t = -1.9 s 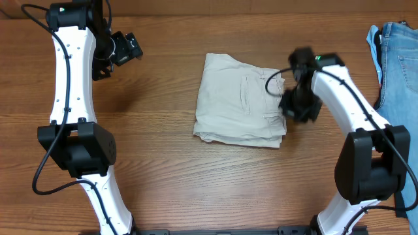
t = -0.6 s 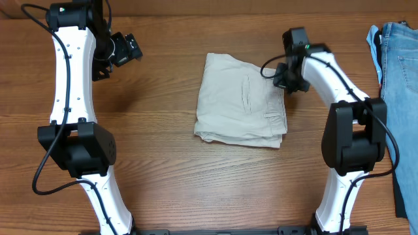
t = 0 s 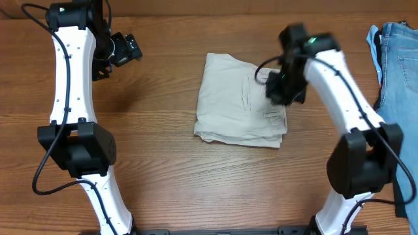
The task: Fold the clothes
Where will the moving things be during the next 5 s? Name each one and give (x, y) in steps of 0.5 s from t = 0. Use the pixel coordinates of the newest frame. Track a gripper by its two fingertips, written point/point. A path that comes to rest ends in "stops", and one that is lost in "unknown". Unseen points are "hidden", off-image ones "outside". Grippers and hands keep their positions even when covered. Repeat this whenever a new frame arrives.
robot's left gripper: (111, 76)/(140, 60) (110, 76)/(140, 60) (110, 76)/(140, 60) (110, 76)/(140, 60) (110, 76)/(140, 60) (110, 76)/(140, 60) (112, 76)/(141, 60) (120, 77)/(151, 64) (131, 75)/(163, 65) stops
robot's right gripper: (274, 101)/(275, 101) (272, 137)/(272, 137) (272, 90)/(277, 92) (228, 129)/(229, 129) (232, 98)/(240, 102) (212, 67)/(213, 68) (211, 73)/(213, 74) (229, 32)/(249, 42) (235, 89)/(238, 90) (223, 126)/(223, 126) (222, 111)/(225, 113)

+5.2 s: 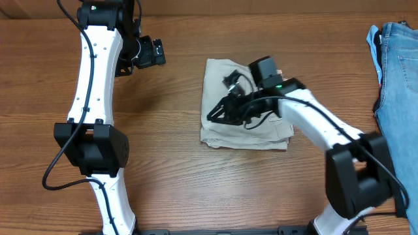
folded beige shorts: (245, 106) (245, 106) (245, 106) (245, 106) (245, 106) (245, 106) (245, 106) (246, 106) (249, 107) (222, 91) (144, 65)
robot's left gripper: (131, 74)/(162, 64) (131, 75)/(162, 65) (131, 75)/(162, 65) (131, 74)/(162, 64) (135, 71)/(166, 62) (171, 77)/(200, 74) (191, 99)/(217, 97) (199, 106)/(222, 103) (217, 108)/(219, 108) (194, 92)/(194, 92) (113, 80)/(113, 80)
robot's right gripper: (208, 119)/(212, 121) (206, 135)/(209, 136) (208, 70)/(215, 72) (204, 72)/(210, 76) (220, 56)/(234, 68) (288, 59)/(322, 72) (295, 81)/(332, 94) (295, 85)/(331, 97) (293, 87)/(329, 100) stops

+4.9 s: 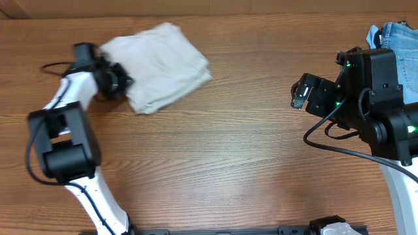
folded beige shorts: (157, 67) (94, 60) (70, 55) (67, 50) stops
robot's left gripper: (128, 81)/(128, 81) (72, 82)/(72, 81) (62, 76)/(62, 75) (68, 73)/(68, 72) (73, 80)/(76, 54) (59, 86)/(65, 58) (38, 73)/(53, 42) (74, 108)/(106, 97) (108, 134)/(138, 133) (111, 137)/(139, 133) (93, 142)/(125, 132)
robot's right gripper: (293, 90)/(330, 102) (293, 92)/(330, 104) (291, 93)/(328, 105) (289, 94)/(325, 107) (287, 95)/(323, 107) (285, 99)/(321, 111) (280, 100)/(314, 112) (312, 151)/(349, 161) (332, 178)/(367, 188) (329, 154)/(363, 165) (328, 158)/(363, 169)

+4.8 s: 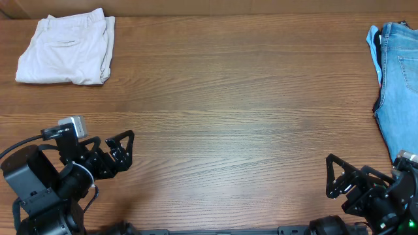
robot's left gripper: (102, 139)/(132, 132) (85, 145)/(119, 133) (83, 146)/(117, 133) (83, 146)/(116, 134) (83, 147)/(117, 134) (83, 147)/(117, 134) (83, 147)/(117, 134) (83, 147)/(117, 134) (83, 147)/(117, 134) (84, 152)/(117, 138) (114, 144)/(149, 142)
robot's right gripper: (329, 156)/(363, 167) (328, 158)/(363, 169) (350, 165)/(384, 182) (347, 141)/(382, 152) (311, 127)/(343, 126) (308, 127)/(339, 126) (303, 129)/(335, 128) (300, 132)/(332, 131) stops

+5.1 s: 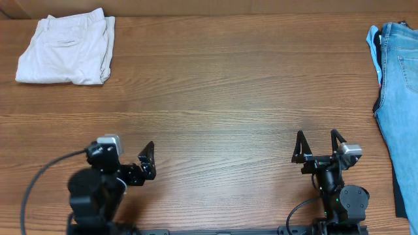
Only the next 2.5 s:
robot's left gripper: (118, 143)/(151, 143) (120, 136)/(153, 138) (110, 138)/(144, 137) stops

